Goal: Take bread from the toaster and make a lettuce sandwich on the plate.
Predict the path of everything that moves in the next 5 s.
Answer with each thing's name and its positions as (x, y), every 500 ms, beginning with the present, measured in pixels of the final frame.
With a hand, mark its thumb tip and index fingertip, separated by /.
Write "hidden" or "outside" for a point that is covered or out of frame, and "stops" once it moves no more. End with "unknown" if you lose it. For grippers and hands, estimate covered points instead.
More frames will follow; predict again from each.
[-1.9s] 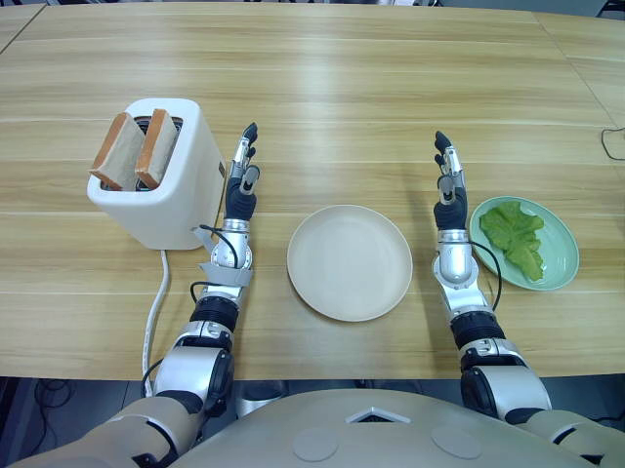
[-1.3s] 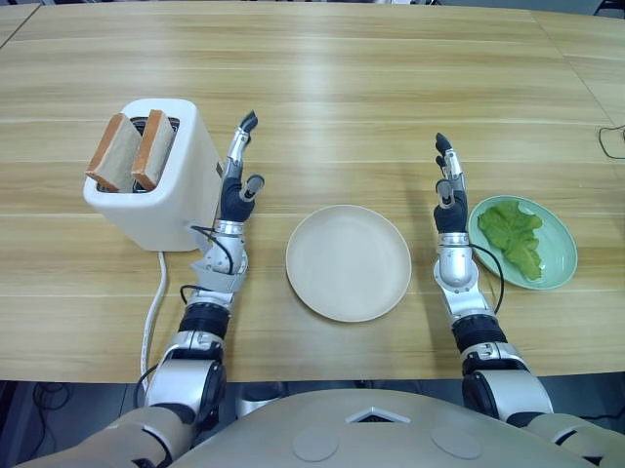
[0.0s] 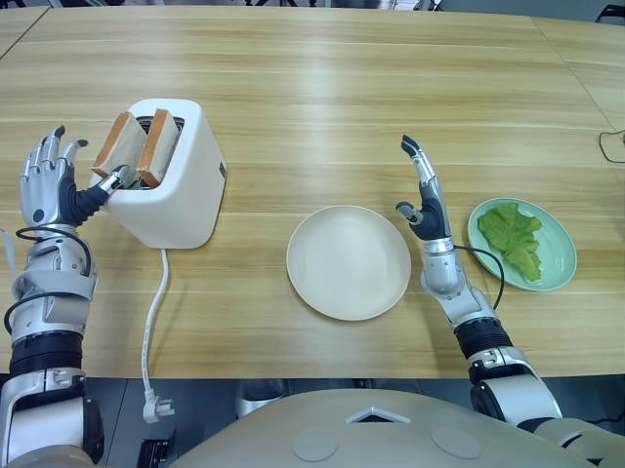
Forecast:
bread slice: (120, 153) (119, 145) (212, 166) (328, 195) (351, 220) (350, 243) (350, 262) stops
green lettuce leaf: (513, 236) (513, 236) (513, 236) (513, 236) (513, 236) (513, 236) (513, 234) (508, 226) (479, 223) (377, 219) (360, 237)
left robot hand: (127, 169)/(86, 142) (114, 150)/(89, 135) (196, 164)/(178, 148) (301, 187)/(289, 167) (323, 209)/(317, 181) (324, 232)/(324, 194) (326, 250)/(330, 203) (330, 247)/(334, 198) (320, 239)/(320, 186) (272, 206)/(258, 134) (215, 186)/(175, 119)
right robot hand: (397, 206)/(403, 139) (396, 205)/(403, 139) (436, 192)/(455, 128) (487, 176)/(521, 113) (500, 196)/(537, 145) (504, 225)/(540, 188) (506, 247)/(539, 222) (504, 242)/(522, 220) (482, 238)/(494, 216) (385, 232)/(384, 207) (371, 248)/(367, 223)

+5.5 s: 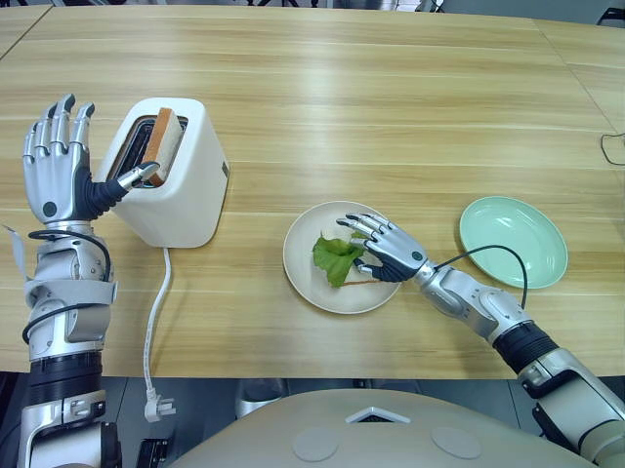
bread slice: (352, 258) (354, 257) (355, 256) (355, 256) (357, 257) (357, 257) (360, 261) (360, 268) stops
bread slice: (162, 150) (162, 150) (159, 143) (160, 137) (264, 129) (330, 200) (357, 242) (358, 253) stops
beige plate: (345, 257) (345, 257) (345, 257) (345, 257) (347, 257) (348, 257) (350, 259) (350, 265) stops
left robot hand: (158, 165)/(92, 105) (174, 178)/(121, 127) (162, 162)/(138, 137) (160, 149)/(139, 130) (241, 119)/(219, 97) (314, 181)/(293, 165) (346, 220)/(326, 208) (349, 231)/(330, 220) (335, 259)/(323, 245) (311, 297)/(309, 279) (300, 331)/(306, 309)
right robot hand: (356, 263)/(351, 240) (365, 273)/(358, 225) (387, 262)/(387, 211) (383, 262)/(384, 208) (391, 253)/(395, 186) (382, 276)/(378, 202) (368, 313)/(352, 241) (366, 333)/(341, 271) (378, 340)/(357, 292) (396, 345)/(382, 315) (401, 346)/(393, 329)

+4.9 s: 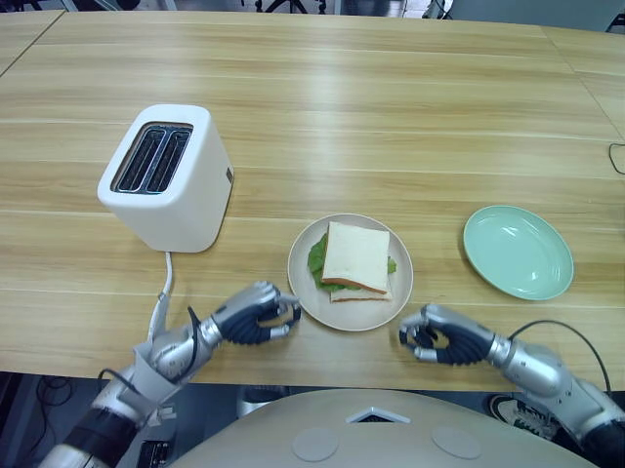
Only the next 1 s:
bread slice: (359, 271) (353, 258) (348, 200)
bread slice: (356, 256) (349, 245) (347, 187)
green lettuce leaf: (348, 262) (341, 251) (341, 194)
beige plate: (351, 272) (342, 256) (343, 197)
left robot hand: (292, 328)/(298, 305) (331, 344)/(338, 325) (323, 254)/(327, 240)
right robot hand: (409, 349)/(401, 332) (367, 334)/(361, 317) (350, 262)/(345, 249)

